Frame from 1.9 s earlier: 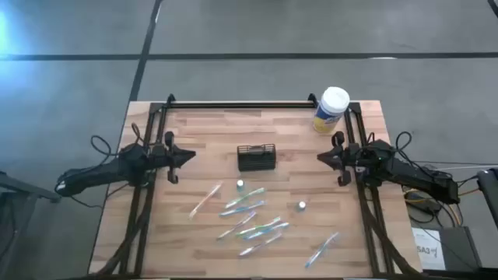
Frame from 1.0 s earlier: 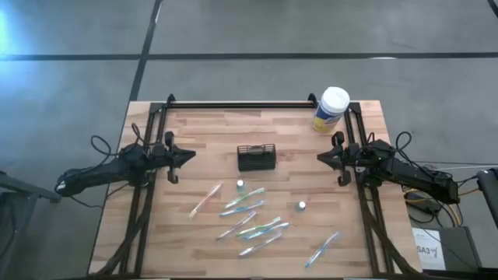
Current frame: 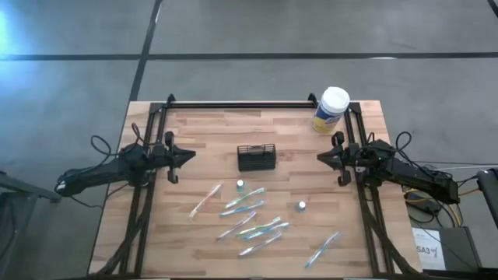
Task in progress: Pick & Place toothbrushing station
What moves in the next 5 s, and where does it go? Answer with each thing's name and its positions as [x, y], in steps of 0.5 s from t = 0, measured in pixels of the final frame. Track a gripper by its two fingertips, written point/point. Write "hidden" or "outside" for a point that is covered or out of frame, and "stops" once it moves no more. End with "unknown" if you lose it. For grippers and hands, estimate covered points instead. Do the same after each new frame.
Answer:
robot's right gripper: [317, 158]/[317, 157] [317, 158]/[317, 157] [317, 158]/[317, 157] [318, 157]/[317, 156] [319, 147]/[319, 146] [313, 147]/[313, 146] [302, 179]/[305, 173] [298, 199]/[306, 189] [297, 207]/[306, 198] [297, 210]/[305, 201] [298, 211]/[306, 202]

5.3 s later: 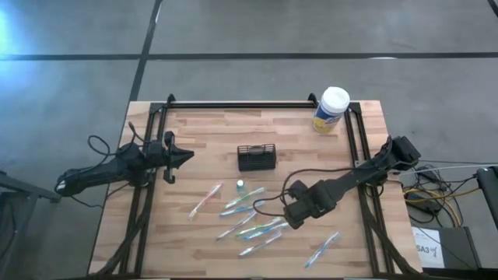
small teal toothpaste tube with white cap: hidden hidden hidden hidden hidden [271, 153] [261, 150] [253, 152] [251, 156] [251, 160] [251, 161]
robot's right gripper: [299, 210]/[306, 203] [298, 211]/[306, 204] [301, 209]/[303, 206] [295, 205]/[296, 201] [284, 181]/[284, 177] [276, 153]/[277, 149] [261, 149]/[261, 145] [256, 151]/[256, 147] [256, 156]/[255, 152] [254, 160]/[253, 157] [254, 162]/[254, 159]

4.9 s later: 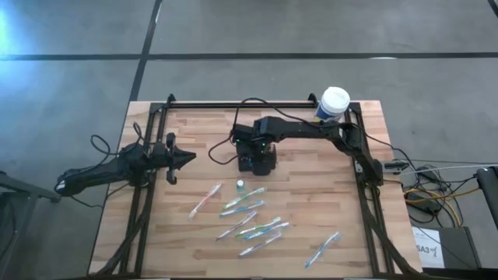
robot's left gripper: [197, 155]/[197, 157] [197, 156]/[197, 157] [197, 156]/[197, 157] [197, 156]/[197, 157] [197, 156]/[197, 157] [196, 155]/[197, 156] [196, 153]/[196, 155] [195, 151]/[196, 153] [202, 132]/[202, 133] [225, 137]/[226, 143] [238, 159]/[240, 169]
robot's right gripper: [254, 162]/[254, 158] [254, 163]/[253, 159] [252, 162]/[251, 155] [252, 159]/[251, 150] [258, 164]/[257, 159] [285, 165]/[285, 165] [301, 169]/[301, 169] [307, 172]/[307, 172] [307, 166]/[307, 166] stops

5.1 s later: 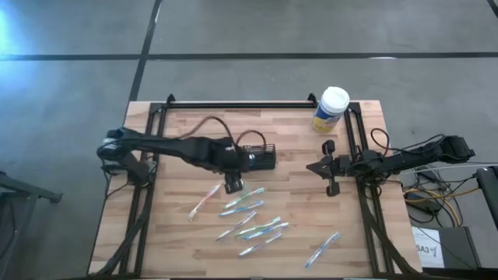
small teal toothpaste tube with white cap: [241, 187] hidden hidden hidden hidden hidden hidden hidden hidden hidden [214, 174]
robot's left gripper: [237, 163]/[240, 173] [238, 173]/[241, 182] [237, 172]/[240, 181] [238, 174]/[241, 183] [240, 177]/[243, 185] [240, 177]/[243, 186] [242, 179]/[244, 184] [243, 180]/[244, 185] [235, 170]/[235, 175] [213, 166]/[213, 172] [206, 167]/[205, 172]

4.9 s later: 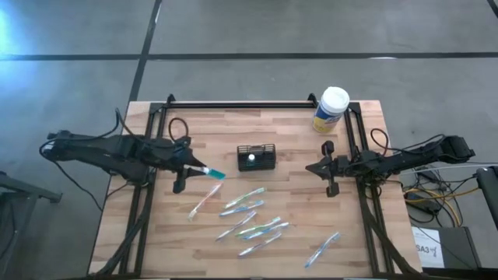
small teal toothpaste tube with white cap: [214, 173] [214, 176] [216, 174] [224, 160] [247, 153] [258, 153] [261, 155] [259, 159] [259, 160] [259, 160] hidden
robot's left gripper: [205, 166]/[205, 172] [206, 170]/[206, 175] [204, 171]/[203, 175] [214, 153]/[214, 159] [240, 145]/[240, 150] [255, 145]/[255, 151] [257, 147]/[257, 152] [259, 151]/[258, 156] [258, 154]/[258, 159] [259, 153]/[258, 160] [262, 147]/[261, 159]

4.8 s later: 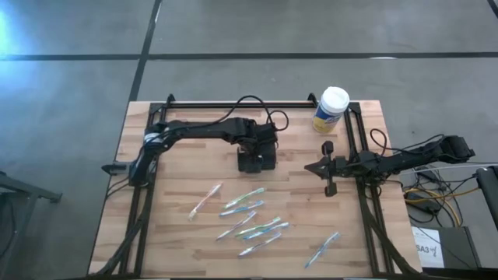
robot's left gripper: [261, 150]/[260, 161] [249, 144]/[247, 154] [204, 139]/[204, 139] [185, 142]/[185, 142] [184, 149]/[184, 149] [194, 157]/[194, 157] [196, 159]/[196, 159] [190, 149]/[190, 150] [209, 165]/[209, 166] [203, 187]/[206, 195] [199, 198]/[203, 208]
robot's right gripper: [305, 167]/[305, 167] [304, 167]/[304, 167] [305, 167]/[305, 167] [309, 161]/[309, 161] [318, 156]/[318, 156] [320, 155]/[320, 155] [319, 156]/[319, 156] [316, 157]/[316, 157] stops

